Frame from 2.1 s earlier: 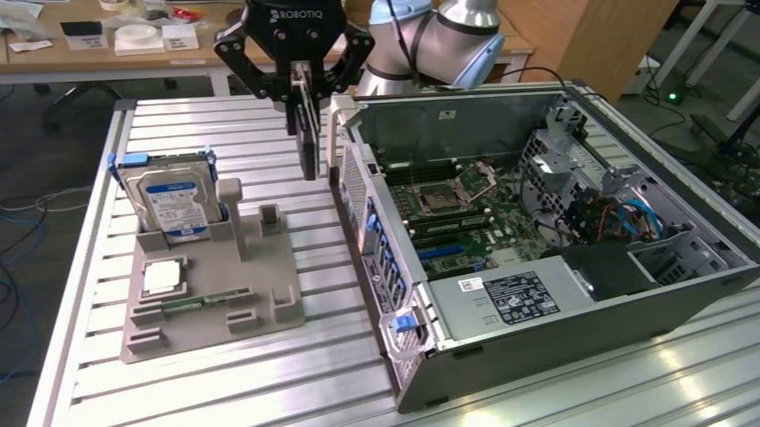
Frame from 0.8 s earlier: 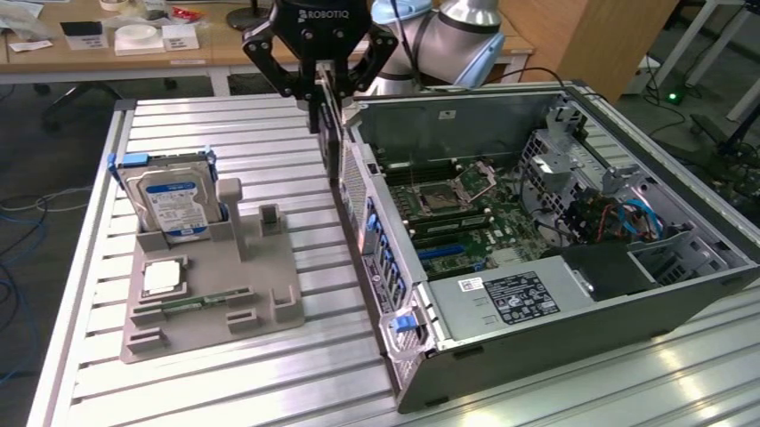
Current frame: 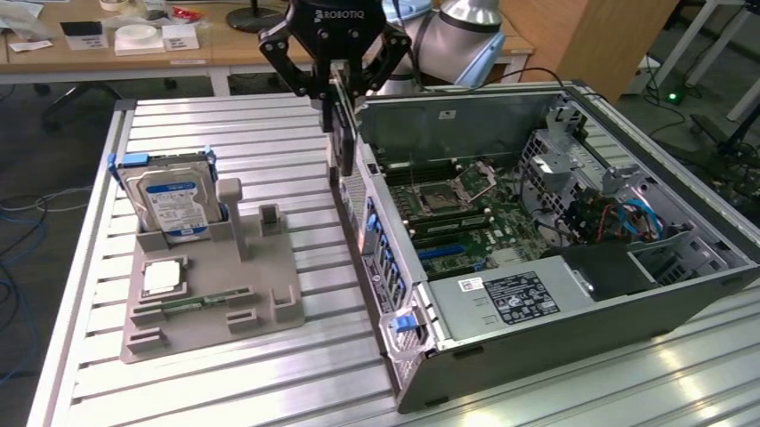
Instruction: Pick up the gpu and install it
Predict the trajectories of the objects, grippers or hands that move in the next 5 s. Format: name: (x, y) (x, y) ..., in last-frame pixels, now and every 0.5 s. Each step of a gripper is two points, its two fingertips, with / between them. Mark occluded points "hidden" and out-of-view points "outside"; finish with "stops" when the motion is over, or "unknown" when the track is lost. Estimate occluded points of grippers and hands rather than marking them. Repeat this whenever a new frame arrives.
graphics card with black fan: (343, 123) (353, 123) (362, 123) (372, 122) (382, 121) (391, 121) (400, 120) (410, 120) (419, 120) (429, 119) (438, 118)
gripper: (345, 126)/(327, 127) (353, 125)/(335, 126) (362, 124)/(345, 126) (371, 124)/(354, 125) (379, 123)/(362, 124) (388, 122)/(372, 123) (398, 121)/(381, 123) (407, 121)/(391, 122) (416, 120)/(399, 121) (424, 119)/(408, 121) (432, 119)/(417, 120)

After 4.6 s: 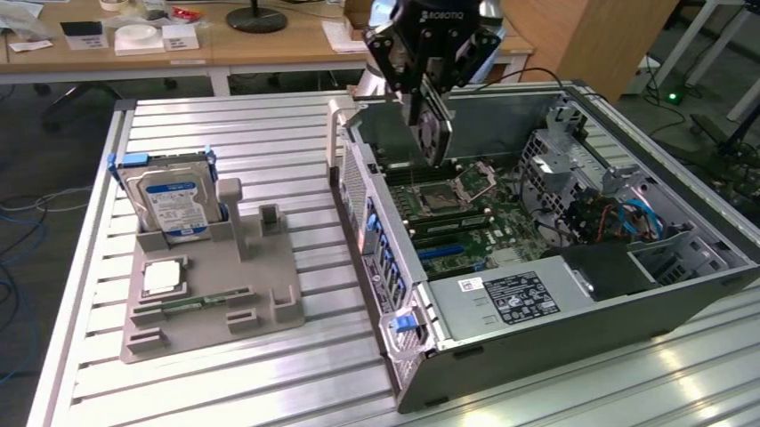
graphics card with black fan: (431, 119) (440, 118) (449, 117) (459, 116) (469, 115) (476, 115) (484, 114) (492, 114) (498, 112) (507, 112) (513, 111)
gripper: (425, 119)/(410, 120) (434, 119)/(418, 120) (442, 118)/(427, 119) (450, 117)/(435, 118) (460, 117)/(445, 118) (467, 116)/(452, 117) (474, 115)/(459, 116) (481, 115)/(466, 116) (488, 114)/(474, 115) (498, 113)/(484, 114) (506, 113)/(492, 114)

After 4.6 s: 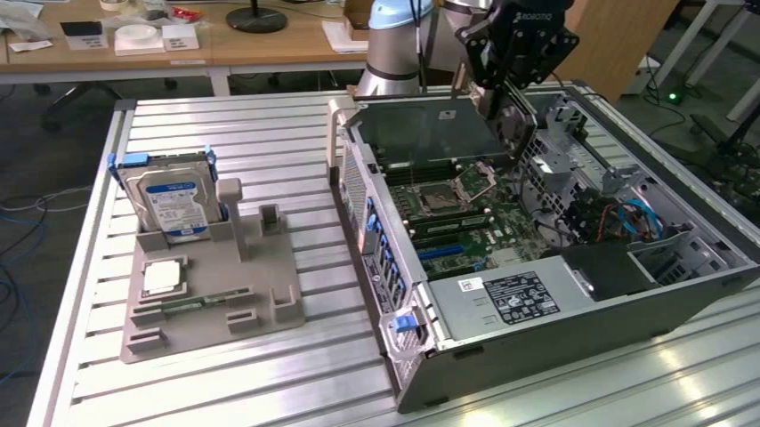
graphics card with black fan: (508, 111) (514, 111) (521, 110) (527, 110) stops
gripper: (500, 113)/(486, 114) (508, 113)/(494, 114) (519, 112)/(505, 113) (527, 111)/(513, 112) stops

